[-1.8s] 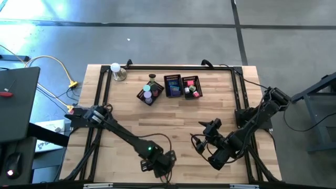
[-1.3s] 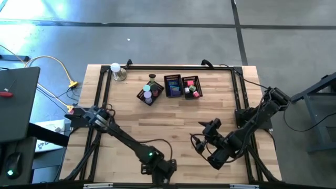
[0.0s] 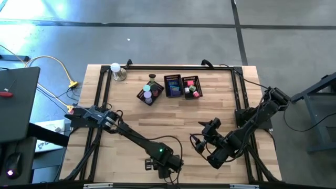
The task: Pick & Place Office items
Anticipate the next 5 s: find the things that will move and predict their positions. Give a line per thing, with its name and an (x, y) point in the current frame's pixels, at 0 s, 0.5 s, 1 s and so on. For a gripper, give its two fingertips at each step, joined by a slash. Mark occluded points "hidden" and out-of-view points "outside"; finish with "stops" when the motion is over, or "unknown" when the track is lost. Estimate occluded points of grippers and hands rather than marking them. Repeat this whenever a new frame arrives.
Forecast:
small pink box: hidden hidden (170, 152) (175, 135) (176, 131) (176, 127) (176, 126) (176, 125) (176, 125) (176, 127) (187, 117)
robot's left gripper: (166, 167)/(161, 168) (165, 166)/(160, 167) (171, 148)/(166, 150) (174, 129)/(172, 133) (174, 128)/(172, 132) (174, 122)/(172, 126) (174, 118)/(173, 123) (174, 119)/(173, 124) (174, 120)/(172, 125) (174, 122)/(173, 128) (161, 117)/(160, 125)
robot's right gripper: (191, 133)/(198, 122) (191, 133)/(198, 122) (189, 137)/(197, 127) (180, 138)/(187, 128) (178, 141)/(184, 130) (178, 138)/(185, 128) (171, 129)/(178, 120) (167, 129)/(173, 119) (169, 128)/(172, 122) (170, 130)/(173, 124) (178, 126)/(182, 121)

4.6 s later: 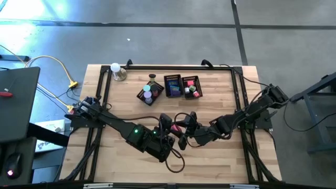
small pink box: (176, 128) (190, 115) hidden hidden (192, 92) stops
robot's left gripper: (174, 121)/(172, 127) (157, 115)/(156, 123) (141, 115)/(140, 123) (138, 116)/(136, 124) (129, 109)/(128, 117) (119, 98)/(120, 106) (124, 106)/(124, 114) (130, 111)/(130, 117) (130, 109)/(131, 116) (126, 105)/(127, 107) (122, 100)/(122, 100)
robot's right gripper: (170, 131)/(173, 125) (182, 120)/(187, 115) (190, 93)/(196, 90) (187, 86)/(192, 84) (184, 86)/(192, 82) (189, 104)/(194, 98) (198, 126)/(198, 126) (203, 140)/(203, 140) (205, 138)/(205, 138) (203, 134)/(203, 134) (203, 134)/(203, 134)

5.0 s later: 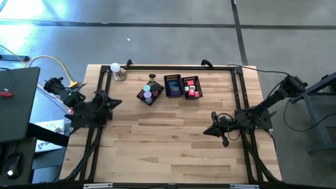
robot's left gripper: (122, 100)/(122, 100) (129, 118)/(129, 118) (127, 127)/(127, 127) (127, 122)/(127, 122) (129, 125)/(129, 125) (131, 121)/(131, 121) (134, 115)/(134, 115) stops
robot's right gripper: (203, 134)/(203, 134) (203, 134)/(203, 134) (203, 134)/(203, 134) (202, 132)/(202, 132) (202, 132)/(202, 132) (201, 123)/(201, 123) (199, 117)/(199, 117) (199, 113)/(199, 113) (199, 110)/(199, 110) stops

